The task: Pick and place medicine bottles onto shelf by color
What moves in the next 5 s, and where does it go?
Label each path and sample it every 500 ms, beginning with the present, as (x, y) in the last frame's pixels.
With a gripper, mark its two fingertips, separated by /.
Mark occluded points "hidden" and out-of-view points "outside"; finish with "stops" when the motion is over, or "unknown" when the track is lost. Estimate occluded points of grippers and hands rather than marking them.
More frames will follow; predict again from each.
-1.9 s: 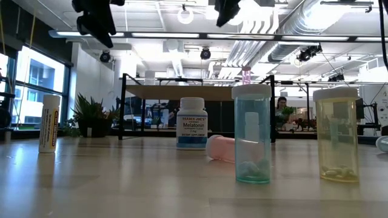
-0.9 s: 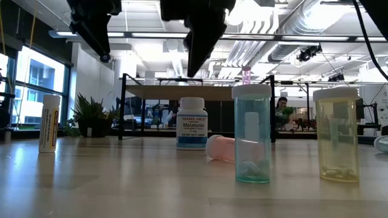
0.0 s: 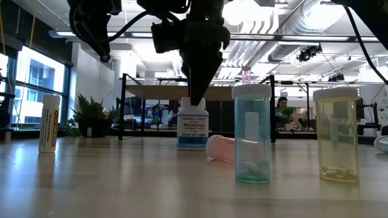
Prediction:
white melatonin bottle with blue label: (193, 124) (196, 113) (189, 69) (210, 64) (232, 59) (239, 65) (242, 72) (244, 76) (242, 77) stops
robot's left gripper: (103, 56)/(108, 53) (103, 56)/(108, 53) (103, 56)/(109, 53) (102, 56)/(109, 53) (102, 56)/(109, 52) (102, 56)/(109, 52) (102, 56)/(109, 52) (102, 56)/(108, 52) (102, 56)/(107, 51) (100, 56)/(105, 50) (83, 53)/(83, 41)
robot's right gripper: (196, 105)/(195, 107) (198, 92)/(197, 95) (194, 54)/(194, 58) (212, 44)/(211, 47) (234, 48)/(234, 49) (249, 63)/(250, 64) (248, 70)/(247, 71) (247, 71)/(246, 72) (244, 72)/(243, 72) (243, 71)/(242, 72) (244, 59)/(245, 61)

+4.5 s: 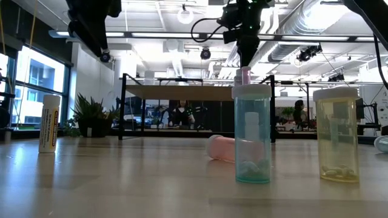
salmon-orange pill bottle: hidden hidden hidden hidden hidden hidden hidden hidden hidden (83, 49) (122, 45)
robot's left gripper: (100, 56)/(105, 50) (83, 53)/(83, 41) (52, 63)/(45, 48) (2, 77)/outside outside outside outside outside (13, 64)/(4, 55) (87, 46)/(87, 41) (119, 38)/(121, 36)
robot's right gripper: (243, 71)/(242, 72) (244, 59)/(245, 61) (244, 43)/(247, 45) stops

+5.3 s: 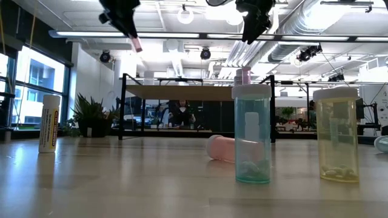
salmon-orange pill bottle: (136, 42) (147, 62) (153, 73) (159, 73) (163, 71) (162, 75) stops
robot's left gripper: (133, 39)/(137, 39) (145, 58)/(149, 57) (151, 70)/(154, 69) (156, 70)/(160, 69) (161, 68)/(163, 66) (161, 74)/(163, 73) (159, 75)/(161, 74) (159, 75)/(161, 74) (158, 75)/(161, 74) (159, 68)/(162, 66) (153, 38)/(155, 33)
robot's right gripper: (243, 42)/(248, 45) (243, 42)/(249, 45) (243, 42)/(249, 45) (242, 42)/(249, 45) (242, 42)/(249, 45) (242, 42)/(249, 45) (242, 42)/(249, 45) (242, 42)/(249, 45) (245, 41)/(252, 45) (250, 27)/(257, 33) (257, 23)/(263, 31)

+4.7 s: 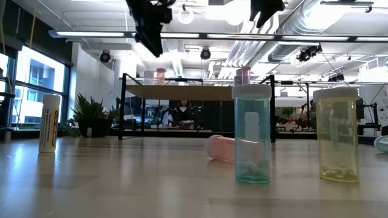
small plain white bottle: (252, 134) (252, 134) (252, 134) (252, 134) (252, 134) (252, 134) (252, 134) (249, 129) (235, 105) (206, 65) (202, 46)
robot's left gripper: (158, 56)/(161, 54) (153, 34)/(154, 28) (151, 43)/(153, 34) (148, 35)/(150, 22) (127, 32)/(129, 19) (120, 30)/(121, 16) (120, 31)/(122, 18) (117, 33)/(119, 21) (110, 42)/(112, 33) (116, 48)/(117, 43) (121, 52)/(123, 49)
robot's right gripper: (251, 22)/(258, 28) (261, 26)/(267, 35) (265, 35)/(268, 48) (267, 53)/(260, 65) (255, 80)/(246, 88) (247, 93)/(240, 99) (252, 122)/(244, 124) (250, 124)/(247, 126) (230, 99)/(229, 103) (196, 51)/(198, 56) (198, 38)/(202, 41)

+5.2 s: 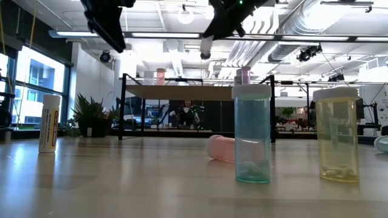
small plain white bottle: (207, 44) (219, 57) (219, 67) (219, 76) (222, 76) stops
robot's left gripper: (122, 52)/(124, 50) (128, 52)/(133, 49) (129, 53)/(134, 50) (129, 52)/(133, 49) (129, 52)/(133, 49) (128, 52)/(130, 46) (115, 51)/(114, 40) (91, 57)/(88, 44) (60, 66)/(45, 52) (56, 92)/(40, 82) (56, 113)/(40, 108)
robot's right gripper: (204, 38)/(208, 41) (215, 52)/(219, 54) (215, 61)/(218, 63) (216, 73)/(219, 75) (219, 75)/(223, 77) (216, 64)/(221, 67) (213, 47)/(219, 51) (218, 29)/(224, 33) (224, 30)/(230, 33) stops

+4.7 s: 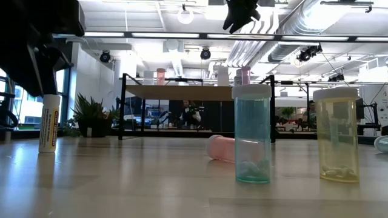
slim white tube with yellow label: (49, 124) (49, 124) (49, 124) (48, 124) (105, 90) (155, 63) (153, 55) (152, 55) (155, 70) (154, 73) (155, 78)
robot's left gripper: (54, 104)/(38, 97) (59, 113)/(44, 108) (55, 111)/(49, 109) (55, 110)/(51, 109) (107, 80)/(107, 77) (154, 55)/(156, 53) (158, 44)/(160, 43) (150, 49)/(152, 48) (154, 67)/(156, 66) (153, 69)/(155, 68) (152, 72)/(154, 71)

